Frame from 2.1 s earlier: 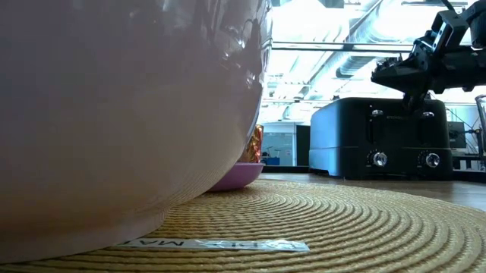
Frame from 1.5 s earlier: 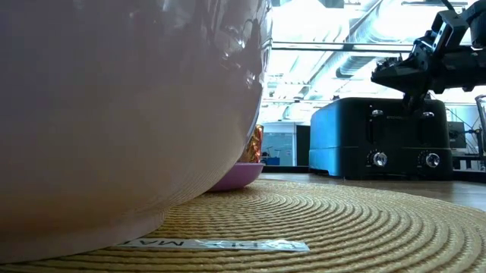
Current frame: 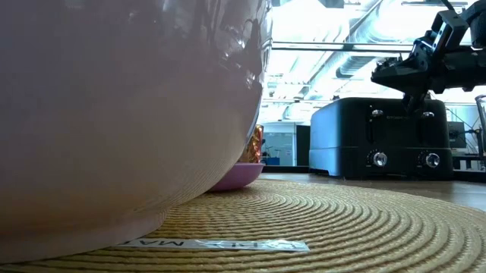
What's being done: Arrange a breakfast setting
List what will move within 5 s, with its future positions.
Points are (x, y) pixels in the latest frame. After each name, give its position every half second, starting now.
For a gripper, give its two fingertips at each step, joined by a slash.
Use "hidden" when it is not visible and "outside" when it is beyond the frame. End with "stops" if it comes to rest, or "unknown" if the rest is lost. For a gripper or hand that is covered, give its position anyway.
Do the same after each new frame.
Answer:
robot's left gripper: (97, 124)/(119, 113) (127, 97)/(142, 81) (164, 56)/(174, 36) (188, 27)/(196, 5) (195, 30)/(204, 9) (198, 32)/(206, 10) (198, 33)/(206, 10) (198, 34)/(206, 12) (198, 33)/(206, 13) stops
robot's right gripper: (372, 79)/(372, 79) (372, 79)/(372, 79) (372, 79)/(372, 79) (371, 79)/(371, 79) (371, 79)/(371, 79) (371, 79)/(371, 79) (373, 74)/(370, 84) (375, 37)/(376, 50) (375, 51)/(384, 57) (367, 77)/(379, 80) (367, 100)/(380, 102)

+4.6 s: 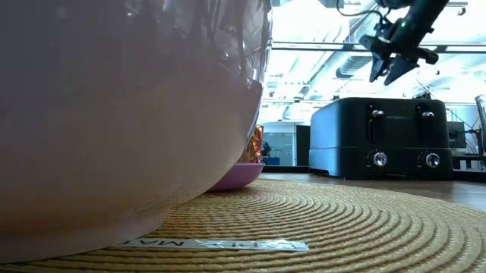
bagel half: hidden hidden hidden (376, 113) (373, 98) (362, 82) (346, 71) (330, 60) (308, 57) (272, 65) hidden
robot's left gripper: (198, 35)/(206, 17) (198, 37)/(206, 18) (197, 40)/(205, 22) (197, 40)/(205, 21) (197, 41)/(205, 23) (197, 41)/(205, 23) (197, 42)/(205, 23) (197, 41)/(205, 24) (197, 41)/(205, 23) (199, 38)/(206, 18) (201, 27)/(205, 3)
robot's right gripper: (369, 82)/(381, 84) (367, 104)/(380, 106) (369, 112)/(378, 113) (372, 109)/(374, 109) (371, 87)/(373, 88) (370, 66)/(372, 66) (359, 51)/(360, 52) (331, 50)/(332, 52) (317, 43)/(318, 46) (278, 50)/(279, 53) (247, 69)/(248, 73)

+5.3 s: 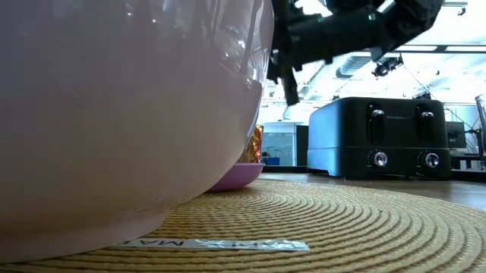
robot's left gripper: (201, 30)/(203, 6) (184, 36)/(181, 1) (182, 43)/(178, 6) (180, 32)/(177, 14) (178, 25)/(177, 19) (177, 22)/(177, 22) (177, 22)/(177, 22) (161, 57)/(161, 57) (150, 91)/(150, 91) (151, 110)/(151, 109) (148, 119)/(149, 116)
robot's right gripper: (225, 62)/(226, 66) (213, 35)/(214, 38) (206, 19)/(207, 23) (207, 22)/(208, 26) (207, 18)/(212, 34) (206, 16)/(212, 34) (205, 13)/(212, 35) (206, 3)/(214, 31) (206, 3)/(214, 32) (206, 10)/(215, 37) (206, 8)/(214, 37)

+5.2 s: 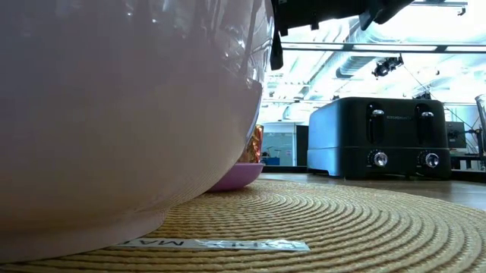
robot's left gripper: (143, 124)/(145, 119) (145, 126)/(147, 119) (150, 123)/(151, 117) (186, 70)/(186, 60) (188, 41)/(187, 30) (185, 47)/(184, 36) (185, 49)/(183, 39) (188, 46)/(187, 35) stops
robot's right gripper: (206, 9)/(214, 37) outside/(217, 24) outside/(256, 6) outside/(333, 21) (422, 19)/(436, 51) (462, 35)/(477, 62) outside outside outside outside outside

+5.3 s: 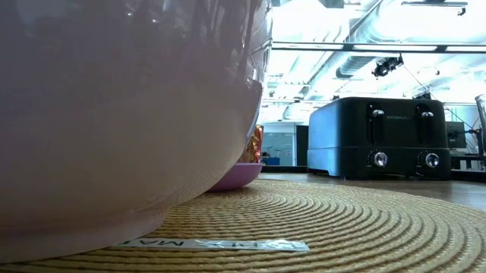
red apple: hidden hidden hidden hidden hidden (446, 28) (340, 3) (294, 30) (258, 61) (242, 102) (241, 128)
robot's left gripper: (190, 44)/(189, 33) (190, 44)/(189, 33) (190, 44)/(189, 33) (190, 44)/(189, 33) (190, 44)/(189, 33) (190, 43)/(189, 33) (190, 42)/(190, 31) (192, 34)/(191, 23) (168, 19)/(165, 7) (154, 1)/outside (154, 2)/outside
robot's right gripper: outside outside outside outside outside outside/(474, 29) outside/(358, 9) (299, 11)/(308, 32) (256, 49)/(268, 67) (239, 96)/(252, 109) (238, 130)/(251, 140)

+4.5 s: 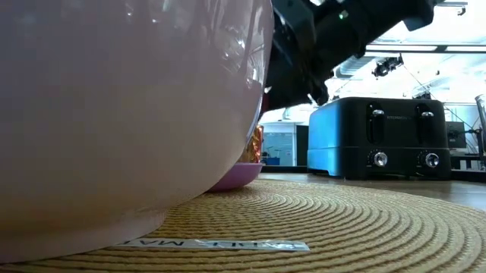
red apple: (242, 102) (241, 128) (241, 143) (241, 146) (242, 147) (242, 147) (243, 147) (241, 147) stops
robot's right gripper: (239, 96)/(252, 109) (238, 130)/(251, 140) (234, 131)/(248, 142) (232, 133)/(250, 147) (231, 131)/(252, 151) (230, 101)/(249, 130) (235, 110)/(257, 136) (236, 102)/(259, 139) (229, 82)/(253, 130) (217, 77)/(237, 119) (220, 62)/(230, 112)

